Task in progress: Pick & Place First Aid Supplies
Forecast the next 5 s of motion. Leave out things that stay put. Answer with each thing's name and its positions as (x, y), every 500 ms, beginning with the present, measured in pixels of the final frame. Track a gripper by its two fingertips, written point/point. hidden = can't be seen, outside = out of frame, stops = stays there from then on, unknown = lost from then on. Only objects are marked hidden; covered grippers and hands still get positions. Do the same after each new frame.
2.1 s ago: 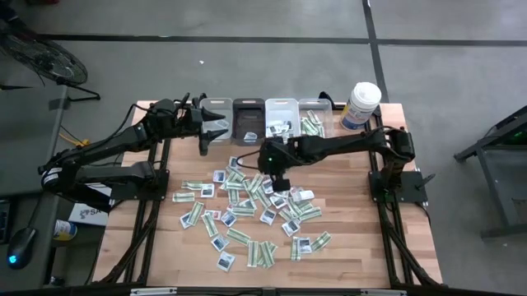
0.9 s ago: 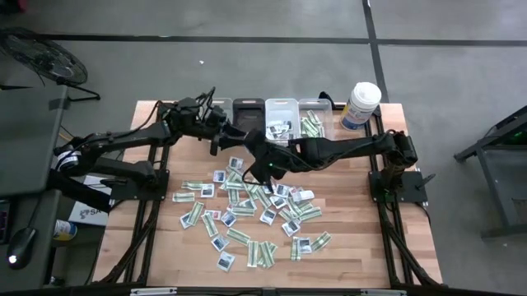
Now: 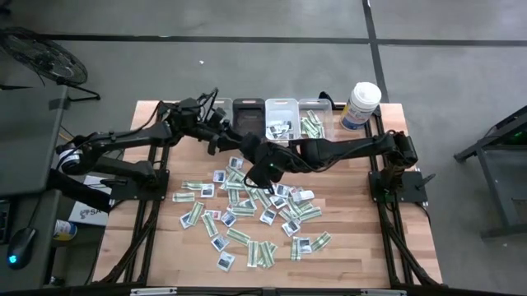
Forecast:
red and white wipe packet: hidden hidden hidden (243, 154) (243, 153) (244, 152) (236, 114) (222, 117) (220, 123) (218, 128) hidden
robot's left gripper: (247, 140)/(245, 146) (252, 143)/(249, 148) (251, 145)/(248, 149) (250, 146)/(249, 147) (250, 146)/(250, 146) (249, 141)/(249, 141) (234, 112)/(234, 112) (221, 114)/(221, 114) (218, 120)/(219, 120) (219, 119)/(222, 121) (221, 113)/(223, 117)
robot's right gripper: (246, 156)/(246, 156) (244, 158)/(244, 158) (244, 157)/(244, 157) (244, 156)/(244, 156) (244, 155)/(244, 155) (247, 155)/(244, 148) (253, 134)/(254, 121) (256, 114)/(264, 104) (258, 110)/(266, 100) (264, 120)/(272, 110) (296, 150)/(301, 140)

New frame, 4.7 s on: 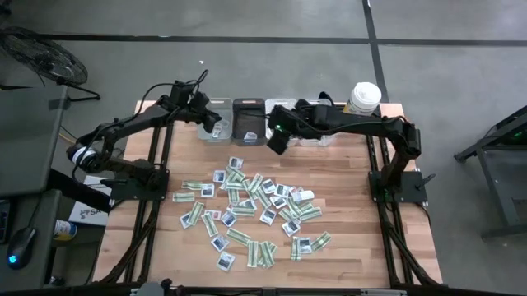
green and white wrapped bandage: (303, 196) (303, 196) (303, 196) (303, 196) (303, 196) (303, 196) (303, 196) (302, 194) (298, 180) (293, 149) hidden
robot's left gripper: (219, 115)/(221, 118) (226, 119)/(227, 124) (231, 130)/(231, 135) (230, 130)/(231, 135) (230, 130)/(231, 135) (230, 130)/(231, 136) (231, 131)/(231, 136) (231, 133)/(231, 138) (239, 130)/(238, 136) (257, 141)/(255, 146) (257, 137)/(255, 143)
robot's right gripper: (278, 131)/(285, 121) (300, 169)/(305, 160) (313, 195)/(313, 184) (308, 200)/(308, 190) (311, 200)/(311, 190) (311, 202)/(311, 195) (312, 201)/(312, 201) (311, 203)/(311, 203) (301, 191)/(301, 191) (286, 154)/(286, 154) (295, 134)/(295, 134)

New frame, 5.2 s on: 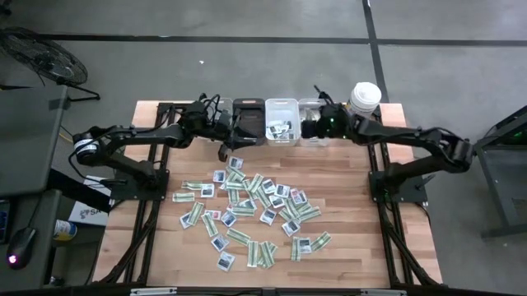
robot's left gripper: (257, 137)/(255, 143) (257, 137)/(256, 142) (258, 135)/(256, 141) (258, 133)/(257, 138) (258, 133)/(256, 138) (248, 124)/(247, 129) (229, 115)/(230, 121) (223, 126)/(222, 132) (199, 142)/(197, 149) (198, 149)/(196, 156) (200, 150)/(199, 157)
robot's right gripper: (302, 128)/(302, 128) (316, 124)/(316, 124) (317, 124)/(319, 124) (311, 122)/(317, 122) (307, 119)/(312, 119) (303, 124)/(306, 122) (309, 136)/(312, 131) (309, 149)/(313, 143) (289, 169)/(293, 163) (298, 195)/(302, 188) (291, 195)/(298, 193)

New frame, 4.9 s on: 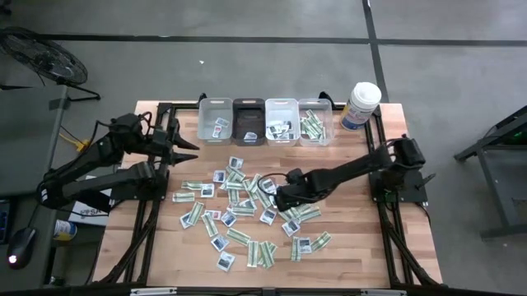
robot's left gripper: (200, 149)/(199, 156) (200, 151)/(199, 158) (200, 152)/(199, 158) (202, 151)/(201, 158) (203, 150)/(202, 156) (223, 151)/(221, 157) (247, 165)/(245, 171) (260, 175)/(258, 180) (268, 177)/(266, 182) (276, 183)/(274, 187) (281, 185)/(279, 189)
robot's right gripper: (291, 198)/(297, 195) (293, 189)/(300, 187) (297, 192)/(301, 186) (296, 197)/(300, 190) (297, 202)/(302, 196) (303, 201)/(303, 201) (300, 200)/(300, 200) (299, 200)/(299, 200) (299, 202)/(299, 202) (299, 206)/(299, 206) (300, 200)/(300, 200)

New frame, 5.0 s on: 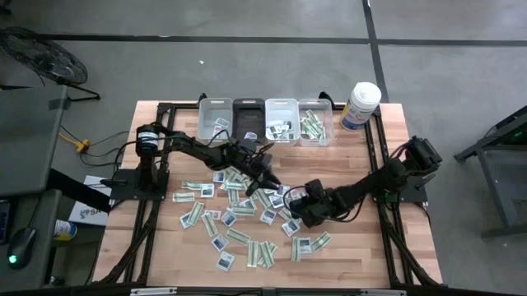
robot's left gripper: (281, 185)/(279, 189) (284, 184)/(283, 188) (292, 188)/(292, 191) (290, 189)/(291, 191) (293, 187)/(294, 191) (293, 193)/(294, 197) (294, 194)/(295, 198) (294, 195)/(294, 196) stops

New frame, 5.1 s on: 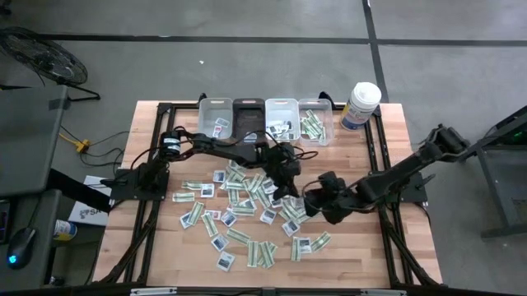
red and white wipe packet: (299, 198) (295, 181) (263, 143) (230, 118) (219, 120) (219, 123) (221, 128) stops
robot's left gripper: (298, 196)/(298, 196) (294, 176)/(294, 176) (258, 141)/(258, 141) (226, 114)/(226, 114) (217, 115)/(217, 115) (217, 122)/(217, 122) (216, 120)/(216, 124) (215, 113)/(216, 118) (220, 120)/(221, 126) (217, 139)/(218, 145) (221, 154)/(222, 161)
robot's right gripper: (305, 192)/(308, 191) (315, 177)/(317, 175) (327, 165)/(328, 163) (329, 154)/(330, 152) (328, 148)/(329, 147) (326, 146)/(326, 145) (320, 150)/(320, 150) (319, 152)/(319, 152) (321, 160)/(322, 160) (329, 175)/(330, 174) (328, 195)/(332, 192)

